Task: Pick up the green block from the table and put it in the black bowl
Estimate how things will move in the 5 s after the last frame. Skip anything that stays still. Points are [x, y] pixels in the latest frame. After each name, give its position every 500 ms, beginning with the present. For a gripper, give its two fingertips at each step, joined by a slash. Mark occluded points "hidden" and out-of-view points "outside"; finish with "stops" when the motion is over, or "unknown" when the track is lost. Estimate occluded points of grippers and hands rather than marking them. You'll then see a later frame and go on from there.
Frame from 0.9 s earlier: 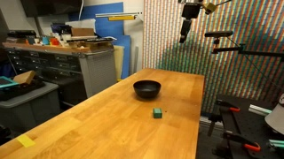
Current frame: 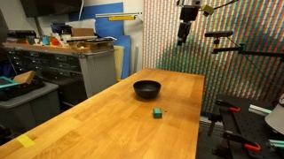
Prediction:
gripper: [183, 43]/[180, 46] [178, 56]/[169, 60] [168, 69]/[155, 75] [159, 81]/[144, 86] [160, 92]/[144, 97] [160, 101]/[142, 105] [162, 104]/[144, 107] [164, 108]/[146, 109] [165, 111]/[148, 112] [160, 114]/[152, 114] [158, 113]/[150, 113]

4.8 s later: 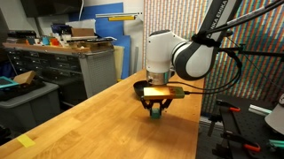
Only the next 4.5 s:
green block: [156, 114] [153, 104] [151, 96] [151, 89] [151, 82] [149, 82] [145, 88] stops
gripper: [159, 114]/[151, 114] [156, 108]/[148, 109] [155, 93]/[147, 93] [157, 81]/[150, 81] [155, 77]/[149, 78] [149, 83]/[143, 83] [147, 84]/[138, 85] [147, 81]/[136, 82] [151, 71]/[141, 74] [156, 66]/[148, 68]

